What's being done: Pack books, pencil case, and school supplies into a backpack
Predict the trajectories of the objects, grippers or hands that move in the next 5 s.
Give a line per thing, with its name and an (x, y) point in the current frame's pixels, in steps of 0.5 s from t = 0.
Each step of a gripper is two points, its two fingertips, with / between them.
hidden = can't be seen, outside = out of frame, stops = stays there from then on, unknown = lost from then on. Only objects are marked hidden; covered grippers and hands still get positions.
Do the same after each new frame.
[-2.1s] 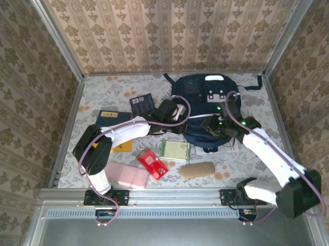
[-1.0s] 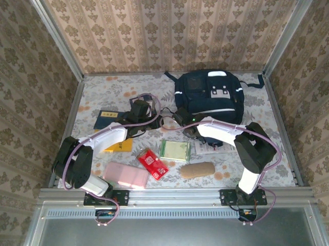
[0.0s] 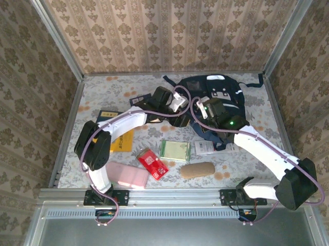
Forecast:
left gripper: (187, 124)/(189, 121) (191, 131)/(194, 129) (190, 130)/(192, 128) (182, 124)/(183, 122) (179, 121)/(180, 119) (180, 120)/(181, 118) (181, 119)/(182, 117) (186, 121)/(187, 118) (185, 136)/(187, 134) (190, 140)/(191, 138) (189, 138)/(190, 136)
right gripper: (203, 129)/(200, 127) (204, 129)/(202, 127) (205, 128)/(203, 126) (203, 124)/(201, 122) (202, 123)/(200, 120) (201, 123)/(199, 120) (200, 123)/(198, 121) (201, 123)/(199, 120) (202, 122)/(201, 119) stops

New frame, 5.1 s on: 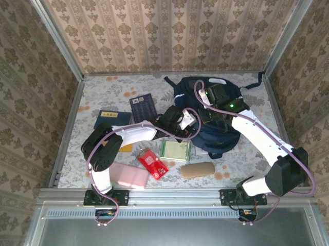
navy backpack: (210, 113) (209, 112) (209, 112) (209, 112) (208, 112) (208, 113) (206, 103) (207, 99) stops
left gripper: (189, 138)/(190, 136) (186, 137)/(187, 135) (181, 130)/(182, 128) (176, 124)/(178, 122) (174, 119)/(175, 117) (174, 114)/(175, 111) (160, 115)/(160, 112) (149, 129)/(149, 126) (139, 144)/(139, 138) (126, 159)/(130, 148) (114, 174)/(127, 158)
right gripper: (203, 121)/(202, 118) (203, 121)/(202, 118) (203, 121)/(202, 119) (203, 122)/(202, 119) (203, 122)/(202, 119) (196, 118)/(194, 116) (187, 101)/(185, 94) (179, 110)/(177, 101) (179, 138)/(176, 128) (182, 151)/(178, 142) (181, 146)/(178, 137)

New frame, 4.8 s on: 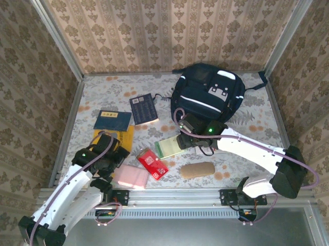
pink pencil case: (126, 175) (126, 175) (125, 178) (125, 174) (126, 154) (137, 130) (143, 123) (147, 120) stops
left gripper: (114, 171)/(126, 156) (113, 178)/(129, 161) (117, 184)/(131, 166) (119, 181)/(130, 163) (121, 162)/(131, 146) (135, 134)/(142, 124) (144, 124)/(149, 117) (147, 121)/(153, 116) stops
right gripper: (181, 147)/(178, 138) (181, 145)/(178, 136) (181, 145)/(177, 135) (181, 145)/(177, 135) (172, 151)/(168, 141) (180, 126)/(177, 116) (191, 105)/(189, 97) (198, 105)/(197, 96) (195, 106)/(195, 100) (194, 107)/(193, 103) (197, 96)/(196, 93)

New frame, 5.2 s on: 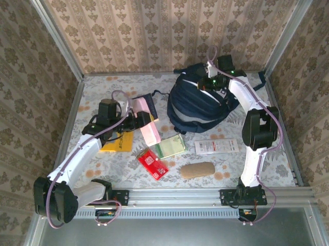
navy backpack: (204, 98) (193, 100) (191, 99) (191, 96) (191, 92) (190, 92) (189, 95) (193, 100) stops
pink pencil case: (147, 121) (142, 119) (139, 106) (145, 94) hidden hidden hidden hidden hidden hidden hidden
left gripper: (148, 122)/(154, 118) (143, 121)/(149, 115) (141, 107)/(147, 100) (156, 96)/(159, 88) (179, 97)/(180, 87) (176, 93)/(170, 79) (149, 106)/(153, 91) (160, 124)/(162, 113) (171, 154)/(178, 144) (183, 172)/(187, 160) (190, 178)/(191, 163)
right gripper: (199, 89)/(198, 86) (189, 80)/(188, 76) (189, 74)/(188, 71) (191, 69)/(191, 66) (192, 62)/(192, 60) (193, 62)/(193, 60) (193, 68)/(193, 66) (183, 79)/(182, 74) (190, 89)/(191, 82) (207, 97)/(210, 89) (209, 101)/(212, 92)

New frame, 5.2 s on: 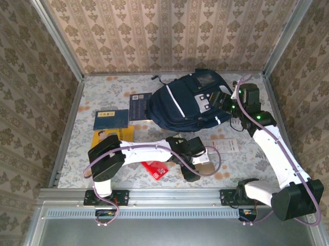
navy backpack: (192, 101) (192, 101) (192, 101) (192, 101) (192, 101) (192, 101) (192, 102) (191, 103) (190, 102) (191, 100) (196, 95)
tan glasses case: (198, 170) (198, 170) (198, 170) (189, 151) (161, 123) (133, 109) (132, 109) (133, 109) (132, 109) (131, 108) (133, 104)
left gripper: (193, 180)/(193, 164) (195, 181)/(194, 164) (195, 180)/(194, 165) (186, 162)/(184, 149) (162, 133)/(161, 122) (137, 115)/(140, 107) (136, 115)/(139, 108) (136, 115)/(140, 108) (135, 115)/(139, 109) (134, 115)/(139, 108) (133, 112)/(141, 105)
right gripper: (210, 103)/(213, 94) (211, 101)/(214, 93) (212, 100)/(215, 91) (211, 99)/(215, 90) (198, 98)/(200, 90) (180, 100)/(176, 92) (177, 107)/(171, 101) (173, 111)/(169, 106) (173, 106)/(171, 103) (180, 94)/(179, 92) (195, 79)/(194, 77)

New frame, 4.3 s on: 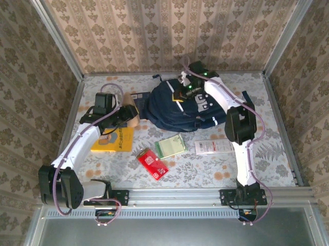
navy backpack: (190, 102) (194, 97) (195, 93) (185, 99) (185, 113) (185, 113) (185, 111) (185, 107) (186, 104) (188, 102) (188, 101)
tan glasses case: (131, 110) (132, 106) (141, 96) (144, 83) (150, 104) (151, 102) (152, 101) hidden hidden hidden hidden
left gripper: (134, 116)/(138, 109) (133, 113)/(140, 106) (138, 105)/(148, 96) (141, 88)/(151, 77) (148, 116)/(154, 105) (151, 114)/(155, 103) (154, 113)/(156, 102) (162, 111)/(163, 99) (170, 109)/(170, 97) (175, 109)/(174, 95) (166, 109)/(170, 96)
right gripper: (174, 100)/(173, 97) (189, 85)/(188, 83) (195, 71)/(195, 69) (189, 77)/(189, 75) (173, 105)/(173, 103) (170, 100)/(170, 98) (174, 93)/(174, 91) (181, 84)/(181, 82) (186, 78)/(186, 76) (189, 75)/(190, 73) (192, 74)/(192, 72)

